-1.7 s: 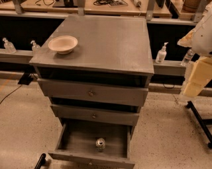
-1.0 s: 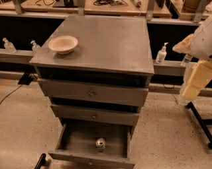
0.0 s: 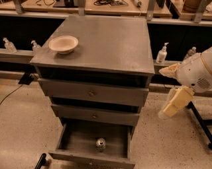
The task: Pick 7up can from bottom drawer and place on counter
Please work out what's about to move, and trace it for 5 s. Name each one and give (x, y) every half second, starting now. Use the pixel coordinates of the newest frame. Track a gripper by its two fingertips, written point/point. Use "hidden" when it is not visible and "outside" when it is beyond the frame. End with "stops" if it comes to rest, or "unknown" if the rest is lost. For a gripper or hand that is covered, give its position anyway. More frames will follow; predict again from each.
robot gripper: (159, 71)/(160, 117) (154, 83)/(152, 125) (153, 93)/(146, 132) (153, 101)/(141, 138) (154, 110)/(136, 144) (147, 112)/(133, 146) (141, 113)/(130, 148) (130, 124)/(121, 160) (122, 133)/(115, 168) (119, 128)/(110, 160) (115, 122)/(106, 152)

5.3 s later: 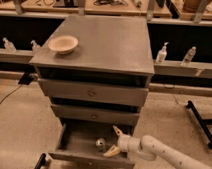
robot gripper: (113, 126)/(104, 155) (108, 135)/(99, 163) (105, 138)/(97, 165) (103, 136)/(96, 164) (102, 135)/(94, 162) (105, 133)/(94, 157) (106, 133)/(94, 152) (105, 134)/(94, 151) (103, 135)/(95, 149) (100, 137)/(96, 147) (98, 134)/(96, 144)

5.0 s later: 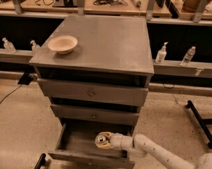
7up can: (101, 141) (104, 135) (113, 121) (121, 103) (123, 89) (122, 81) (123, 78) (119, 75) (113, 65) (113, 54) (113, 51)
robot gripper: (98, 134)/(96, 144) (101, 128)/(99, 141) (109, 114)/(108, 128) (117, 94)/(115, 111) (119, 79)/(117, 95) (119, 70)/(117, 84) (120, 68)/(117, 81) (117, 64)/(113, 77) (112, 53)/(107, 68) (111, 41)/(107, 55) (112, 39)/(107, 50)

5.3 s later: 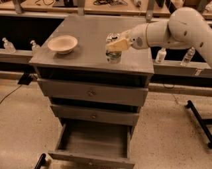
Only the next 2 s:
robot gripper: (113, 38)/(107, 47) (115, 41)/(107, 49) (115, 42)/(108, 49) (119, 39)/(108, 50) (129, 34)/(108, 52)

